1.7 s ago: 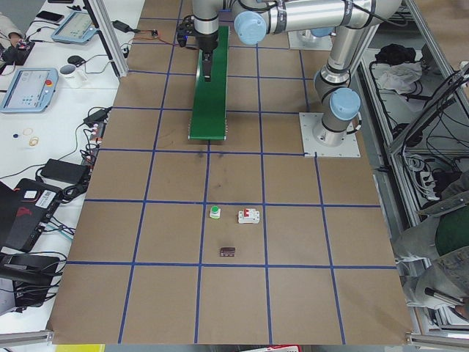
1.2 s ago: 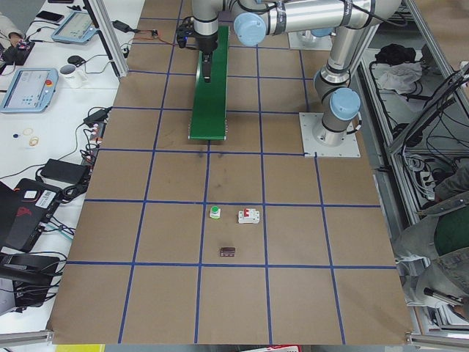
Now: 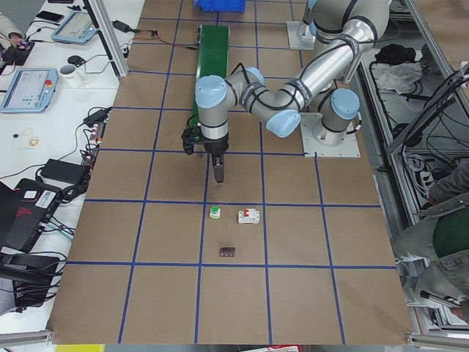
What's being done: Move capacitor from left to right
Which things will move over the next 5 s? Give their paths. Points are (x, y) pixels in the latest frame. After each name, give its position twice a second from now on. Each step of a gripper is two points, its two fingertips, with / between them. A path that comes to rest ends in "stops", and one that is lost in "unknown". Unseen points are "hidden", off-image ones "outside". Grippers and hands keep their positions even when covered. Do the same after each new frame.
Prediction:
dark brown cylindrical capacitor: (228, 252) (228, 252) (228, 252) (228, 252) (228, 252) (228, 252) (228, 252) (228, 252) (221, 229) (212, 201) (209, 176)
robot's left gripper: (221, 181)/(219, 161) (215, 214)/(215, 193) (217, 238)/(217, 215) (223, 250)/(223, 229) (227, 258)/(226, 238) (231, 261)/(230, 243) (231, 260)/(231, 245) (231, 258)/(231, 249) (234, 261)/(233, 253) (214, 222)/(214, 214) (217, 182)/(217, 176)

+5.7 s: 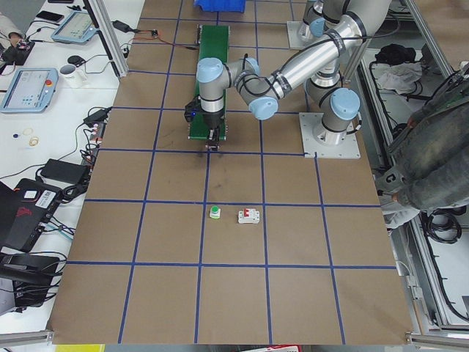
dark brown cylindrical capacitor: (212, 147) (210, 137) (207, 127) (206, 120) (206, 121) (205, 122) (205, 122) (206, 112) (208, 99) (209, 88) hidden
robot's left gripper: (214, 148)/(216, 142) (209, 126)/(212, 121) (209, 122)/(211, 117) (207, 125)/(208, 120) (207, 126)/(208, 120) (208, 126)/(208, 121) (206, 128)/(207, 117) (186, 109)/(185, 93) (178, 96)/(178, 80) (179, 94)/(179, 79) (192, 96)/(192, 81)
robot's right gripper: outside outside outside outside outside outside outside outside outside (223, 4)/outside (224, 12)/(224, 7)

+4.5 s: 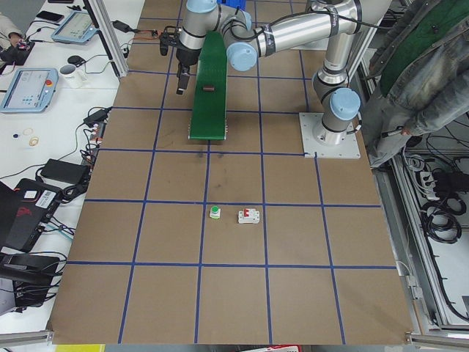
robot's left gripper: (179, 94)/(179, 79) (191, 96)/(191, 81) (209, 92)/(207, 76) (212, 92)/(211, 76) (212, 92)/(211, 76) (213, 92)/(211, 76) (213, 93)/(211, 76) (213, 93)/(211, 76) (212, 90)/(210, 73) stops
robot's right gripper: (222, 3)/outside (224, 11)/(224, 6) (218, 22)/(219, 18) (216, 28)/(217, 25) (216, 29)/(217, 26) (217, 31)/(218, 28) (217, 32)/(219, 29) (218, 32)/(219, 29) (218, 34)/(219, 31) (215, 36)/(216, 32) (214, 38)/(215, 35)

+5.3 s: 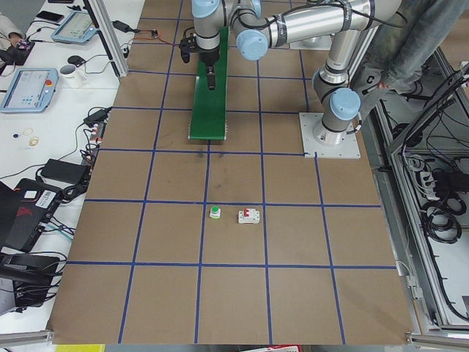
robot's right gripper: (214, 41)/(215, 38) (212, 40)/(213, 38) (209, 22)/(209, 19) outside outside outside outside outside outside outside outside

